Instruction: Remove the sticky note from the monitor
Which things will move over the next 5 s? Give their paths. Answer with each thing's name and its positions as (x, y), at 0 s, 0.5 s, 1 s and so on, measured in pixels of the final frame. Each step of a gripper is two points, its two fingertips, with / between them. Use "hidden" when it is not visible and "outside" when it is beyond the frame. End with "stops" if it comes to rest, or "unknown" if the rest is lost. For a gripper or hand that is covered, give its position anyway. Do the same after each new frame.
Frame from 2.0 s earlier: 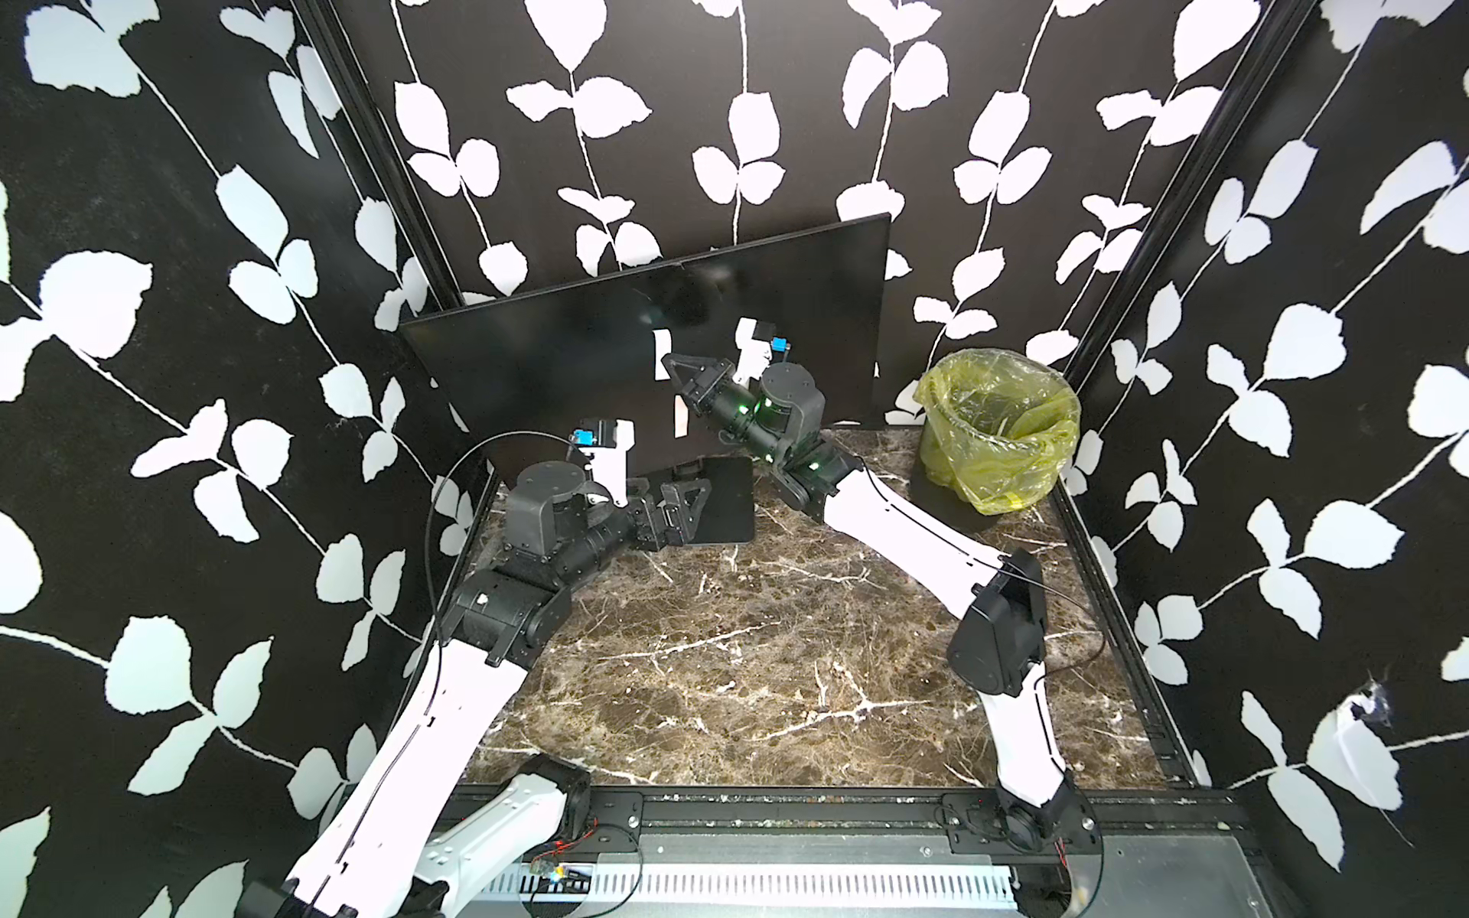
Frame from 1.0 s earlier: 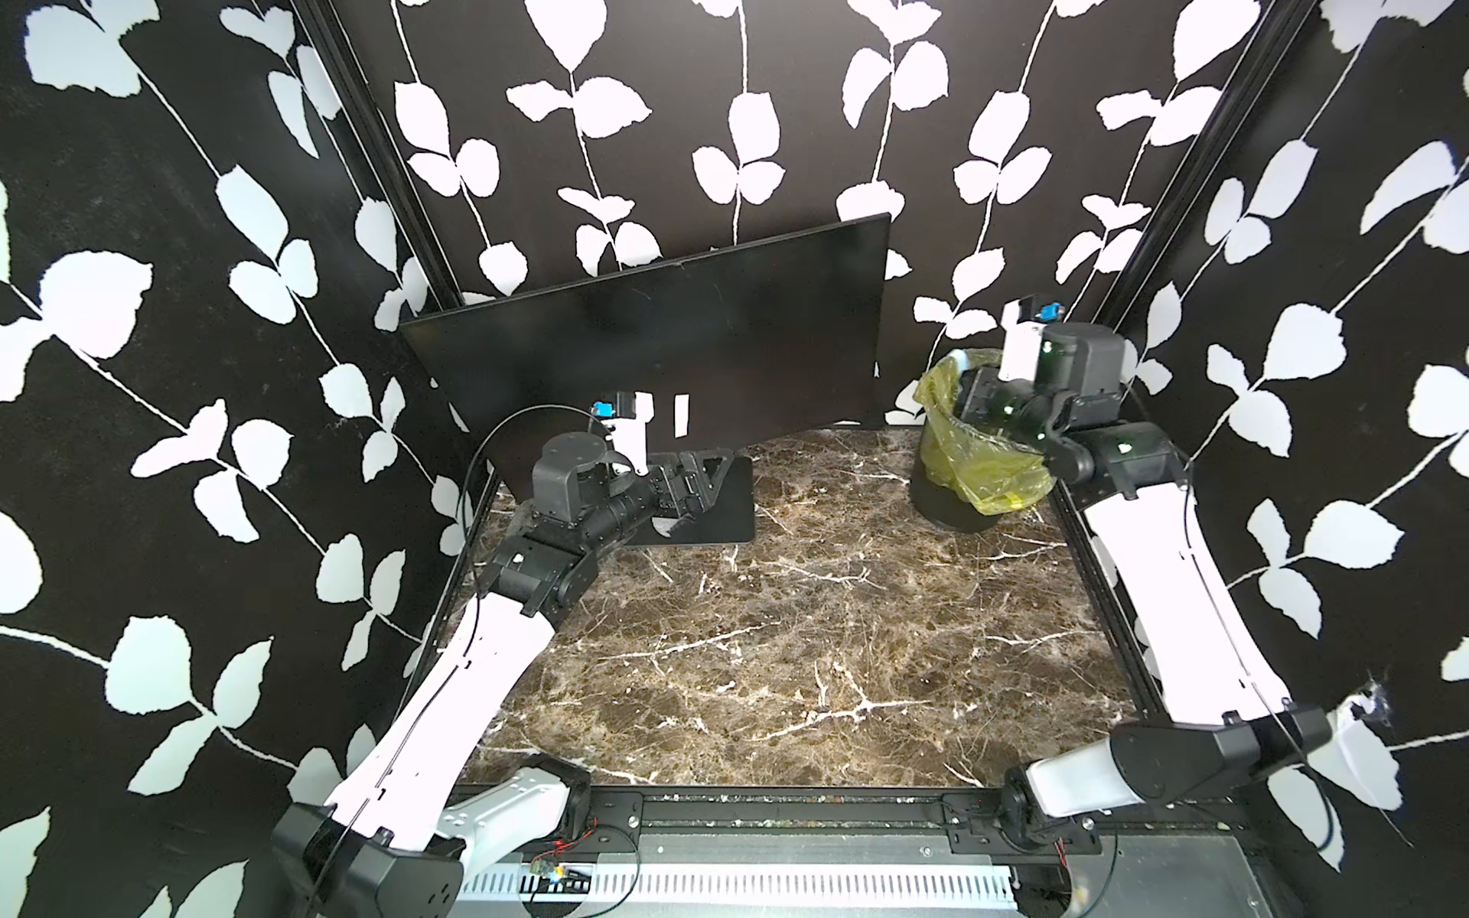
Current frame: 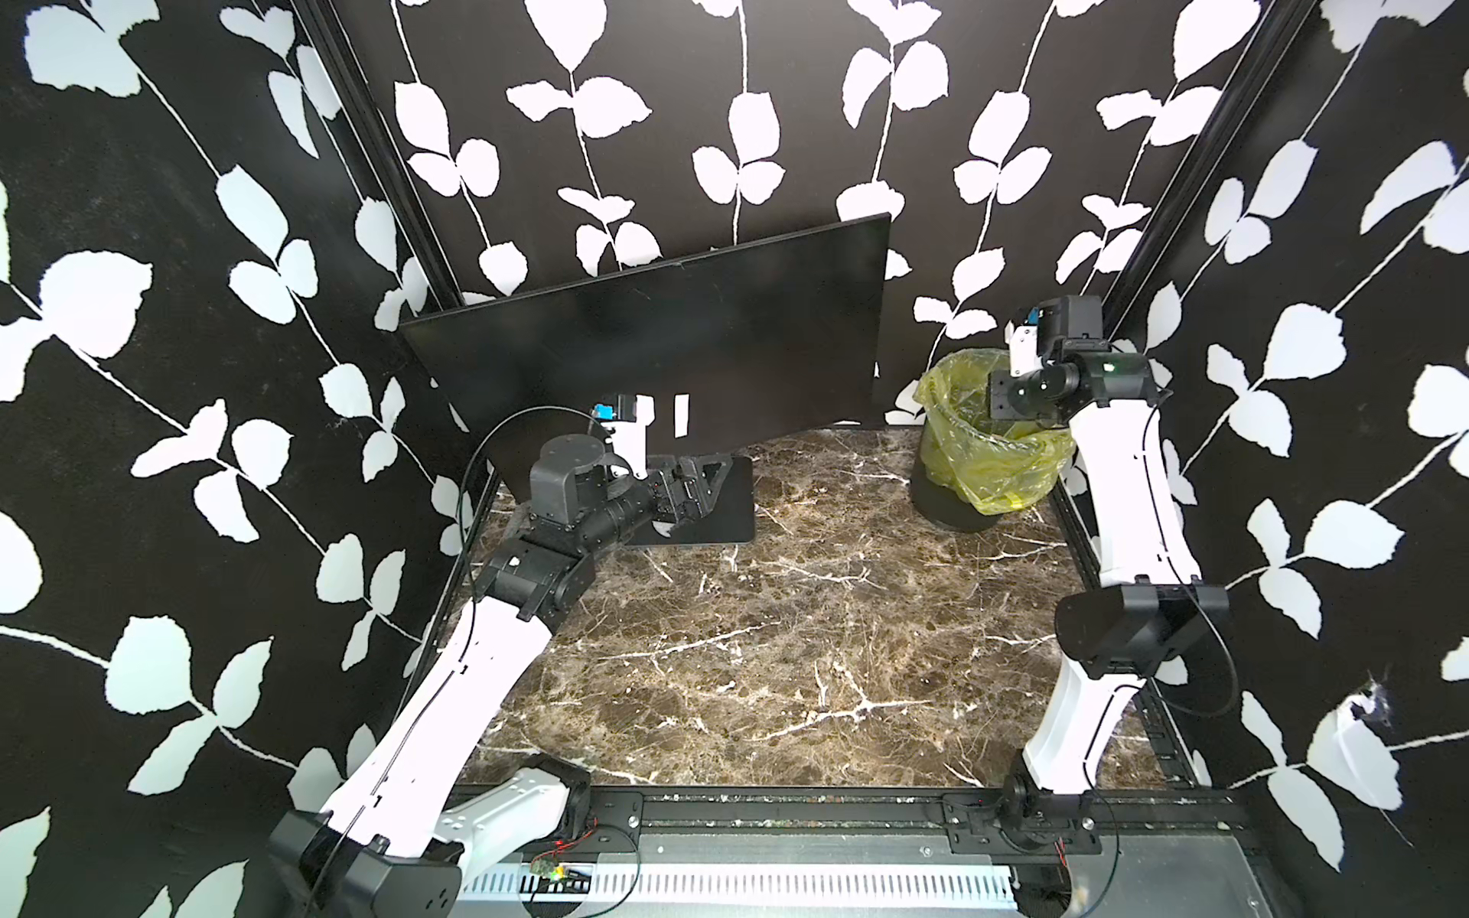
left gripper: (732, 461)/(714, 454) (730, 466)/(712, 459) (716, 475)/(700, 468) (712, 491)/(695, 487) (707, 503)/(691, 496) stops
right gripper: (989, 404)/(992, 379) (916, 402)/(925, 383) (801, 427)/(815, 411) (716, 450)/(730, 434) (690, 433)/(704, 421) (676, 423)/(691, 412) stops

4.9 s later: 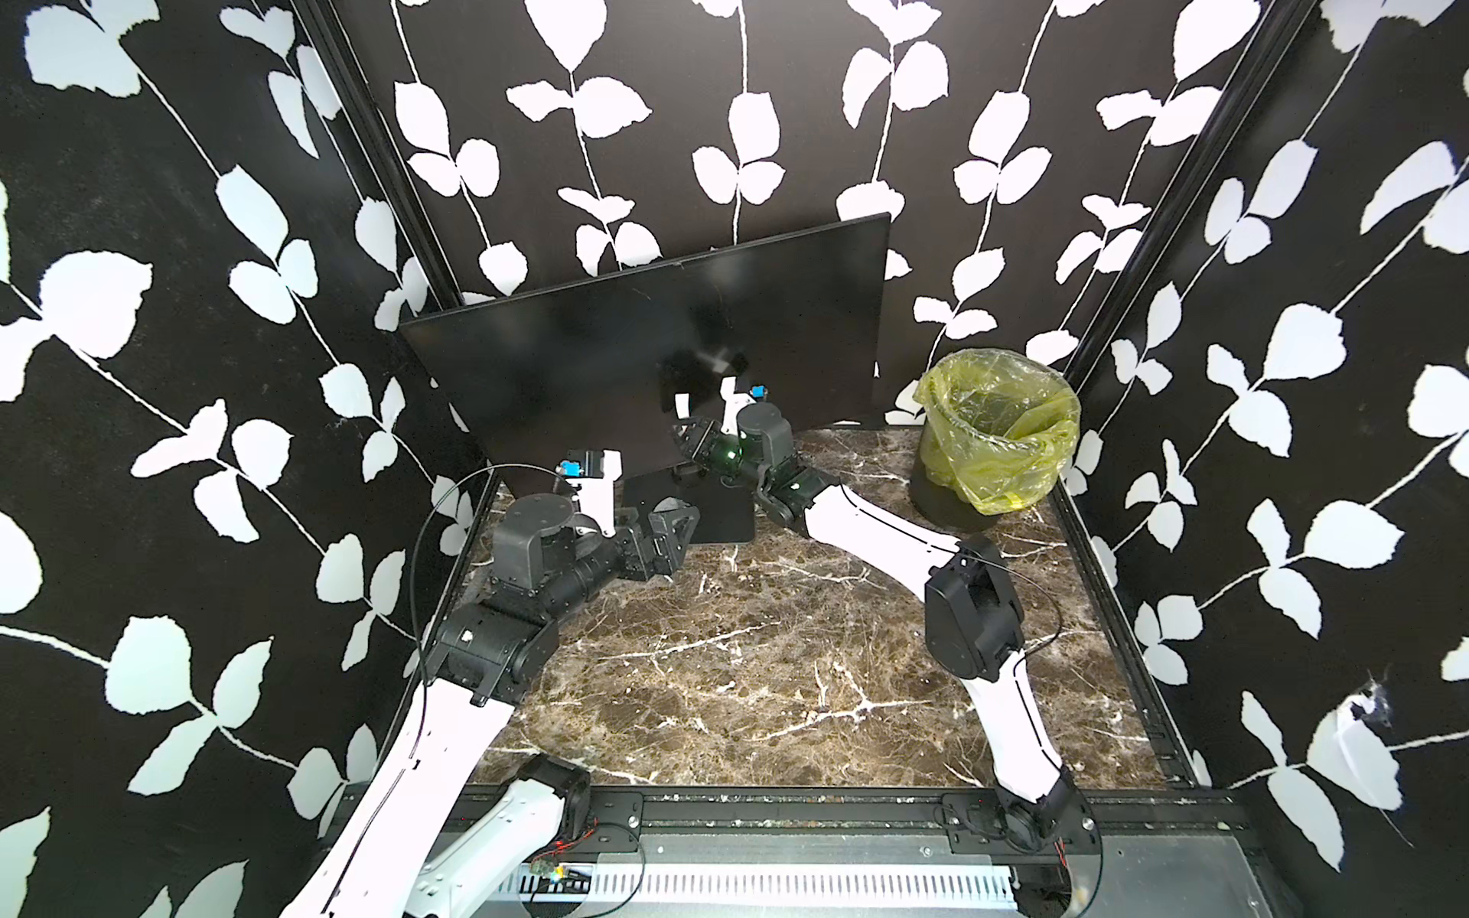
pale pink sticky note: (684, 413) (690, 412) (701, 414) (804, 401) (972, 373) hidden hidden hidden hidden hidden hidden
left gripper: (700, 509)/(684, 505) (700, 509)/(684, 503) (703, 499)/(687, 492) (719, 470)/(701, 465) (730, 453)/(712, 448) (727, 459)/(708, 454) (724, 466)/(705, 461) (712, 487)/(695, 484) (685, 549)/(669, 541) (656, 559)/(639, 550) (644, 556)/(625, 549)
right gripper: (679, 425)/(684, 420) (687, 426)/(691, 421) (699, 430)/(705, 425) (802, 419)/(808, 414) (968, 388)/(975, 383) (999, 390)/(1006, 373) (992, 396)/(1001, 373) (967, 447)/(976, 428) (939, 546)/(945, 527) (939, 582)/(944, 562) (942, 580)/(946, 560)

